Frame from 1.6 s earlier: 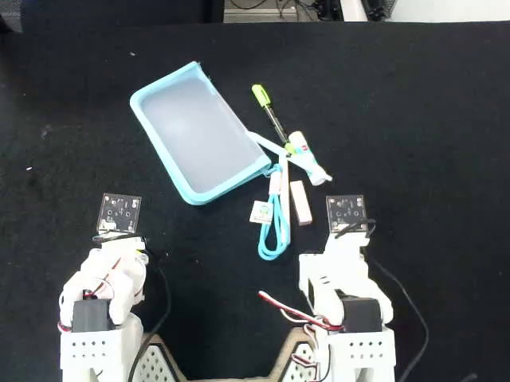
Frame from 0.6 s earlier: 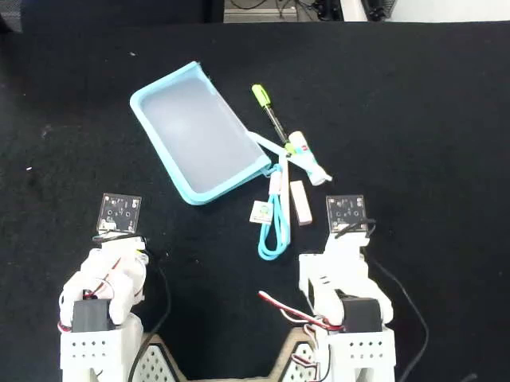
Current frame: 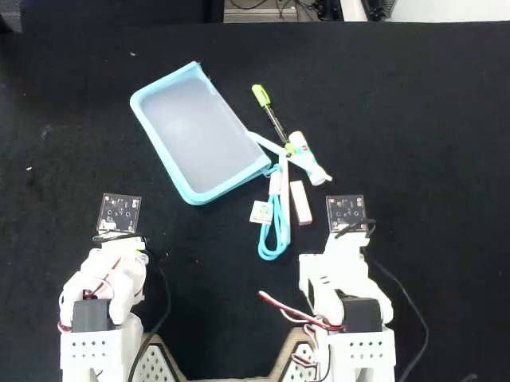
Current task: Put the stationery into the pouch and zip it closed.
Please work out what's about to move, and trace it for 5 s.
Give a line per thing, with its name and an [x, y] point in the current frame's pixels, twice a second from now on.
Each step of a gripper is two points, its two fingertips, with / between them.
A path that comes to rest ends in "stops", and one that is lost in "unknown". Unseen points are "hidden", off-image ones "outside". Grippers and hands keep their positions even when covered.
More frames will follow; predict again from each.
left gripper: [130, 247]/[136, 249] [110, 232]/[117, 232] [91, 216]/[98, 216] [83, 204]/[104, 203] [87, 201]/[117, 200] [97, 198]/[132, 199] [109, 188]/[144, 191] [118, 187]/[152, 191] [133, 191]/[166, 198] [136, 199]/[169, 206] [137, 199]/[170, 207]
right gripper: [329, 247]/[335, 247] [329, 247]/[335, 247] [329, 247]/[335, 247] [329, 247]/[335, 247] [329, 247]/[335, 247] [329, 247]/[335, 247] [329, 247]/[335, 247] [329, 247]/[335, 247] [329, 247]/[335, 247] [330, 240]/[337, 240] [336, 205]/[343, 204]

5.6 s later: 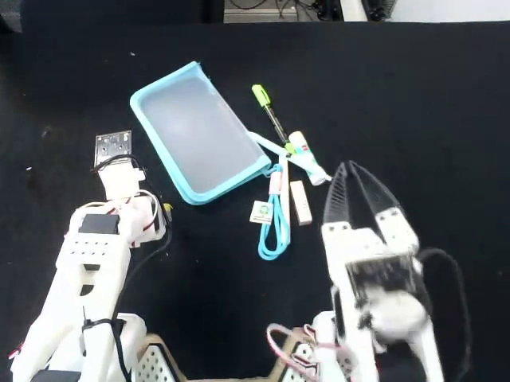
right gripper: [343, 162]/[350, 161] [312, 174]/[327, 168] [281, 185]/[305, 176] [272, 191]/[295, 181] [268, 195]/[289, 186] [264, 200]/[282, 191] [261, 213]/[281, 201] [258, 225]/[279, 211] [259, 230]/[277, 216] [265, 222]/[276, 214] [270, 226]/[277, 221]

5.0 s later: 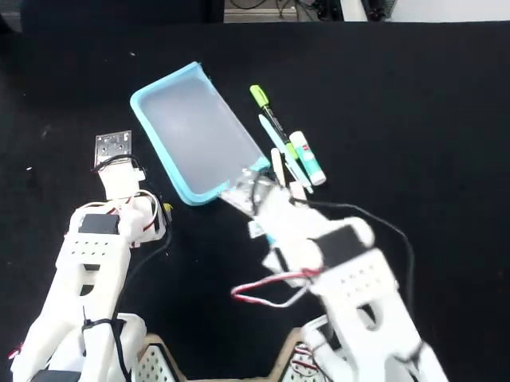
translucent pouch with blue zipper: [199, 135] [205, 146] [222, 161] [222, 161] [222, 161] [222, 161] [222, 164] [228, 173] [231, 180] stops
right gripper: [270, 226]/[277, 221] [312, 222]/[318, 216] [336, 238]/[346, 227] [308, 228]/[324, 215] [286, 220]/[306, 206] [288, 220]/[304, 209] [290, 221]/[297, 216] [295, 229]/[303, 224] [297, 241]/[306, 234] [298, 243]/[313, 232] [292, 249]/[312, 237]

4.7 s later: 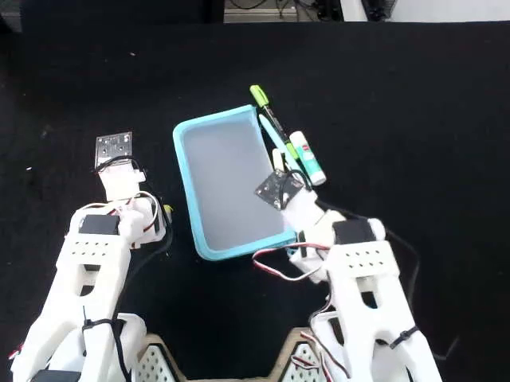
translucent pouch with blue zipper: [232, 183] [232, 183] [232, 183] [231, 175] [224, 156] [205, 147] [201, 152] [198, 150] [193, 153] [187, 162] [198, 207]
left gripper: [139, 201]/[171, 208] [139, 201]/[171, 208] [139, 201]/[171, 208] [139, 201]/[171, 208] [130, 202]/[163, 207] [113, 200]/[146, 200] [86, 180]/[121, 175] [110, 187]/[144, 188] [146, 205]/[178, 216] [152, 212]/[184, 224] [147, 201]/[180, 207]
right gripper: [298, 240]/[318, 228] [288, 255]/[308, 243] [294, 253]/[306, 245] [297, 233]/[304, 227] [284, 188]/[291, 182] [248, 164]/[254, 158] [240, 165]/[246, 158] [231, 158]/[236, 150] [207, 147]/[213, 139] [190, 139]/[195, 131] [182, 141]/[190, 123]

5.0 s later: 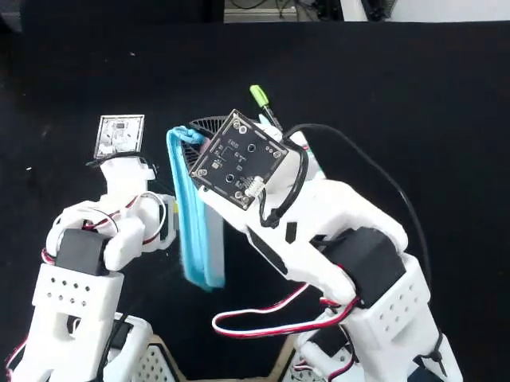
translucent pouch with blue zipper: [198, 207] [190, 201] [203, 196] [222, 188] [221, 198] [212, 212] [210, 216] [210, 216] [209, 215] stops
left gripper: [147, 201]/[180, 207] [137, 211]/[171, 219] [161, 213]/[193, 226] [187, 209]/[218, 223] [178, 212]/[210, 224] [126, 204]/[160, 209] [94, 183]/[140, 188] [86, 169]/[144, 178] [97, 161]/[156, 173] [118, 153]/[174, 172] [134, 149]/[183, 171]
right gripper: [182, 141]/[190, 123] [183, 148]/[190, 131] [192, 139]/[200, 122] [203, 136]/[210, 120] [200, 151]/[208, 136] [200, 179]/[207, 163] [202, 190]/[209, 174] stops

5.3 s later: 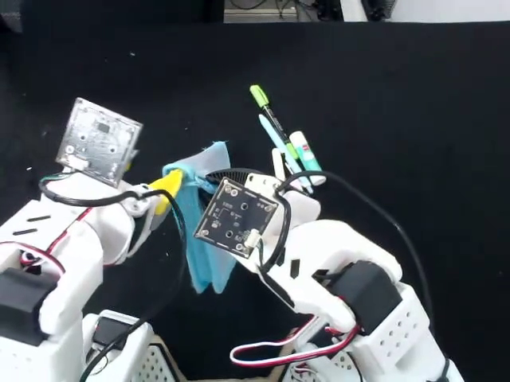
translucent pouch with blue zipper: [205, 214] [195, 217] [198, 220] [202, 221] [206, 222] [210, 223] [209, 227] [207, 228] [203, 219] [205, 205] [207, 194]
left gripper: [138, 151]/[182, 170] [139, 169]/[147, 173] [142, 179]/[151, 184] [135, 169]/[155, 175] [129, 159]/[159, 166] [123, 150]/[163, 157] [142, 176]/[163, 182] [141, 184]/[158, 192] [135, 177]/[150, 187] [134, 166]/[148, 177] [137, 166]/[150, 176]
right gripper: [199, 191]/[206, 176] [190, 186]/[197, 168] [197, 180]/[202, 161] [201, 179]/[207, 160] [204, 178]/[211, 159] [208, 177]/[215, 158] [209, 182]/[216, 163] [216, 191]/[224, 172] [220, 187]/[227, 167] [225, 172]/[233, 153] [239, 168]/[247, 150]

